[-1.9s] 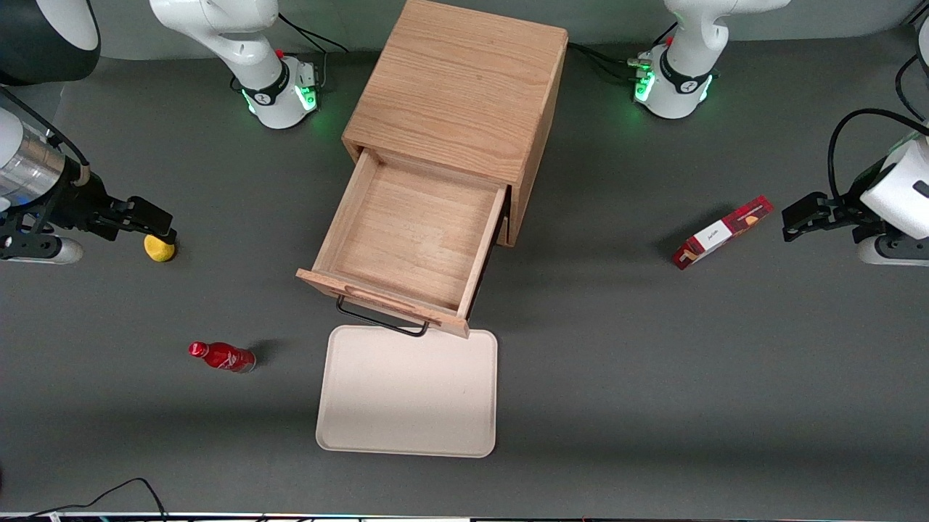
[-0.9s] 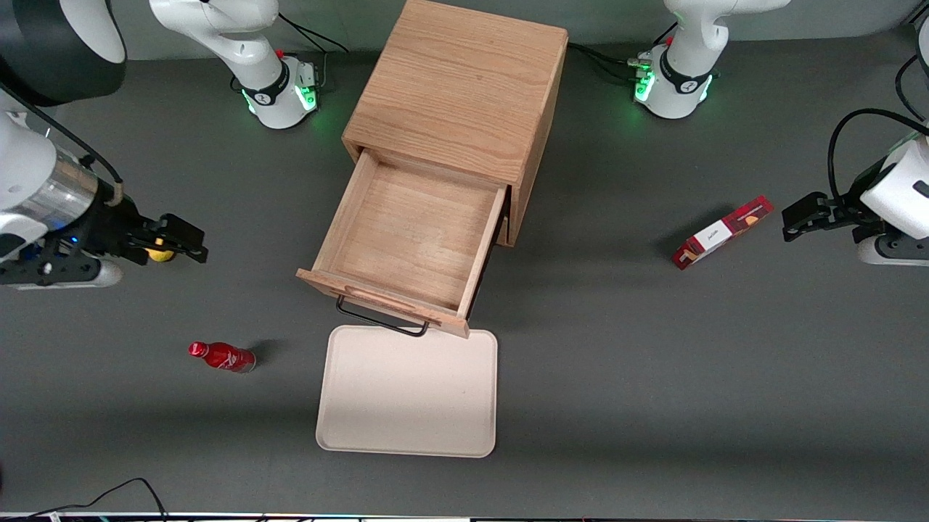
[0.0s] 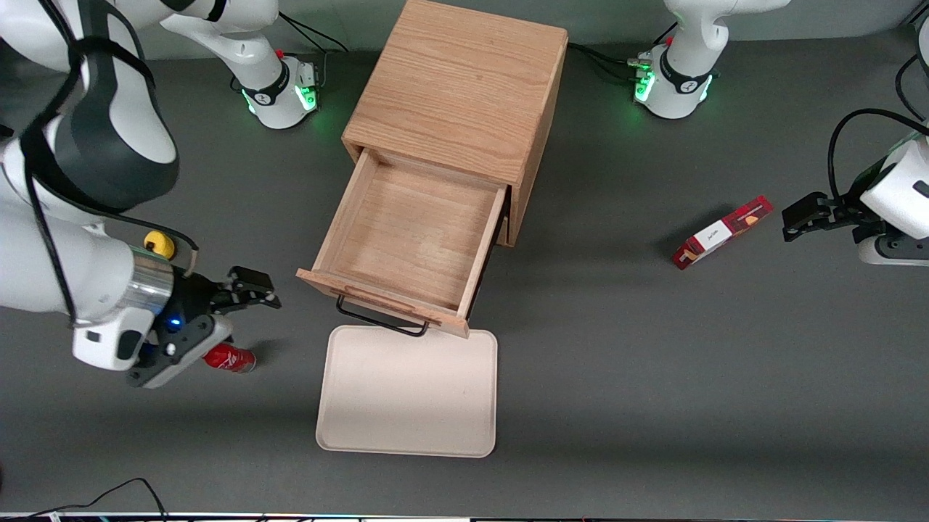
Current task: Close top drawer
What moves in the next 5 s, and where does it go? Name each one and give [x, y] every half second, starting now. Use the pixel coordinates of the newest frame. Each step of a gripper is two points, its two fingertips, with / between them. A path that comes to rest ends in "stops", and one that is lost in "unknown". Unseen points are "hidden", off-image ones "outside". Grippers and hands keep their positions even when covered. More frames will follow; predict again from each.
wooden top drawer: [411, 238] [411, 238] [411, 238] [411, 238] [411, 238] [411, 238] [411, 237] [412, 234] [415, 225] [421, 209] [428, 190]
gripper: [236, 337]/[280, 305] [318, 343]/[353, 306] [333, 351]/[365, 312] [343, 356]/[373, 316] [341, 359]/[370, 319] [356, 354]/[383, 313] [354, 357]/[381, 316] [355, 355]/[381, 315] [361, 350]/[386, 310] [371, 335]/[396, 294] [377, 314]/[401, 273]

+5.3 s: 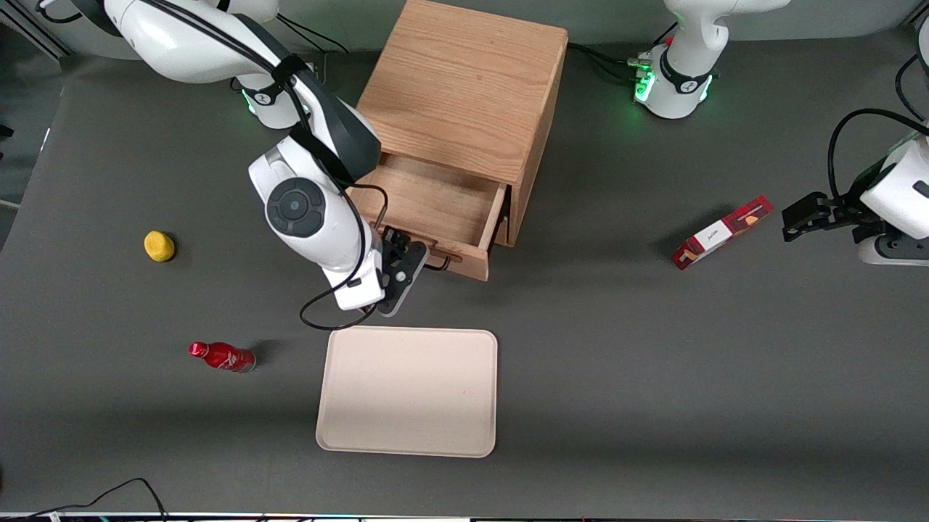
wooden top drawer: [431, 180] [437, 162] [444, 141] [448, 127] stops
gripper: [380, 300]/[404, 260] [385, 278]/[408, 238] [391, 255]/[412, 215] [400, 239]/[420, 199] [402, 233]/[423, 194] [403, 228]/[424, 188] [396, 214]/[418, 172] [352, 220]/[386, 181] [231, 232]/[283, 210] [152, 211]/[206, 208] [128, 189]/[182, 190]

